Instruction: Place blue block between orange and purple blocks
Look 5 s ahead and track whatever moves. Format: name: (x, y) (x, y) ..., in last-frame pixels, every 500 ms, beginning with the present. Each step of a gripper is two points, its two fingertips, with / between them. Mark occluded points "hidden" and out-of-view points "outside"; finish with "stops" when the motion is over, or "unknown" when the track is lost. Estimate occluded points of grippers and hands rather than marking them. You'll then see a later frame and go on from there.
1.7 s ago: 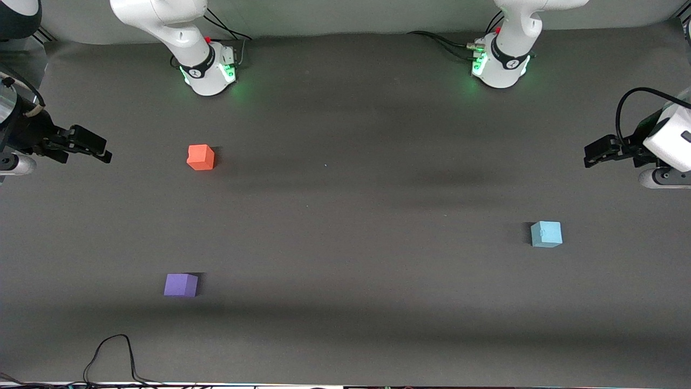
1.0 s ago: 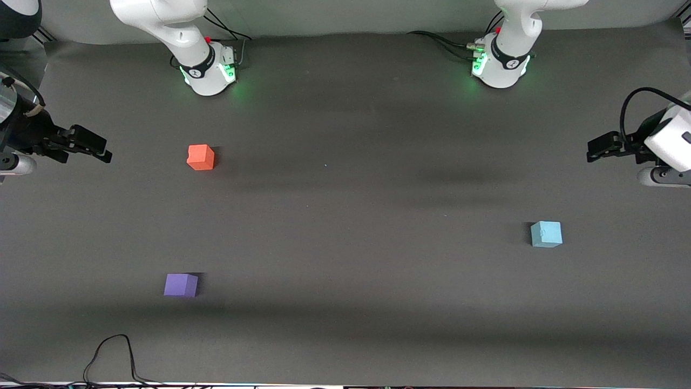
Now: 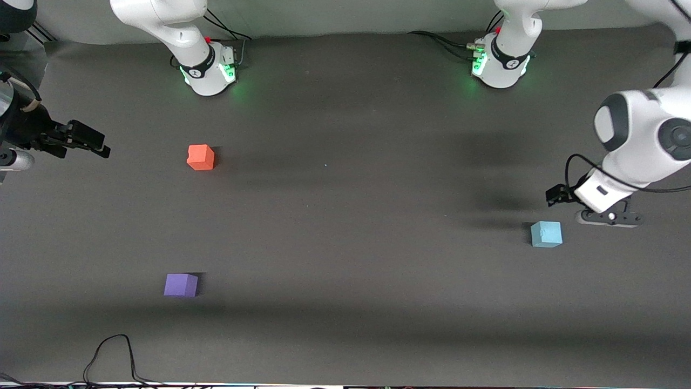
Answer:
light blue block: (546, 234) (546, 234) (546, 234) (546, 234) (563, 227) (495, 216) (407, 204) (367, 198) (337, 192) (337, 193) hidden
robot's left gripper: (550, 204)/(585, 207) (535, 226)/(567, 229) (531, 232)/(561, 235) (538, 236)/(556, 238) (552, 230)/(570, 231) (538, 218)/(559, 217) (400, 207)/(420, 201) (328, 188)/(345, 186) (328, 195)/(343, 193) (325, 199)/(349, 196) (329, 207)/(360, 200)
robot's right gripper: (67, 154)/(107, 154) (66, 153)/(106, 152) (67, 151)/(107, 151) (63, 150)/(104, 150) (62, 147)/(103, 147) (61, 142)/(102, 141) (62, 141)/(103, 141) (62, 142)/(103, 141) (62, 142)/(104, 141) (64, 142)/(105, 140) (74, 142)/(116, 139)

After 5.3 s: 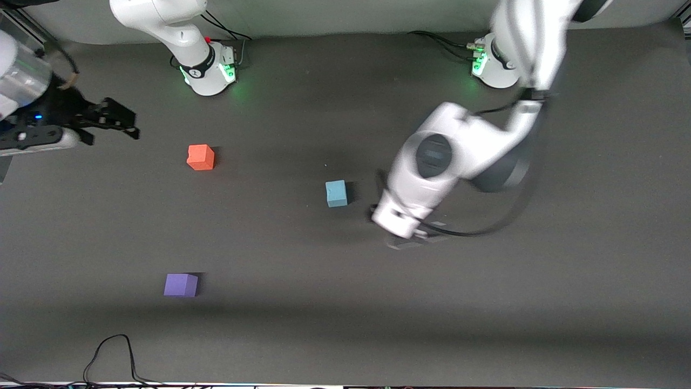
light blue block: (337, 193) (337, 193) (337, 193) (337, 193) (337, 193) (337, 193) (334, 193) (320, 189) (256, 176) (156, 189) (66, 184)
robot's left gripper: (377, 219)/(411, 212) (513, 211)/(550, 206) (577, 183)/(618, 183) (586, 164)/(631, 163) (587, 161)/(633, 161) (589, 165)/(635, 165) stops
robot's right gripper: (94, 141)/(135, 136) (208, 124)/(250, 123) (290, 130)/(330, 133) (297, 162)/(334, 162) (317, 173)/(347, 169) (320, 187)/(347, 184) (323, 194)/(346, 191) (313, 198)/(330, 197) (254, 164)/(277, 162) (142, 189)/(166, 187) (57, 184)/(81, 182)

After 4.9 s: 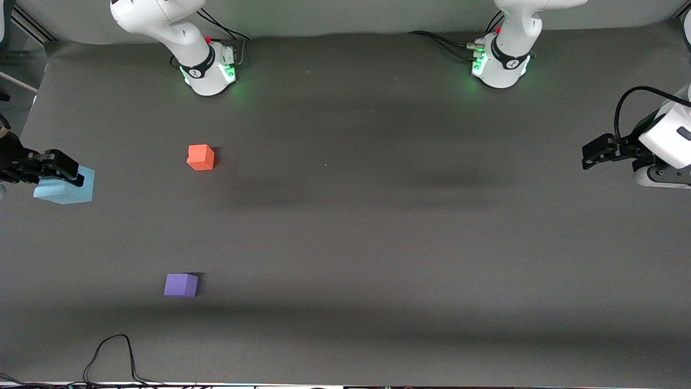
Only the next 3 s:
light blue block: (65, 184) (71, 186) (121, 198) (173, 211) (192, 216) stops
robot's right gripper: (58, 184)/(82, 182) (65, 187)/(86, 185) (126, 204)/(145, 203) (176, 212)/(191, 212) (185, 217)/(201, 217) (162, 213)/(189, 212) (102, 180)/(137, 175)

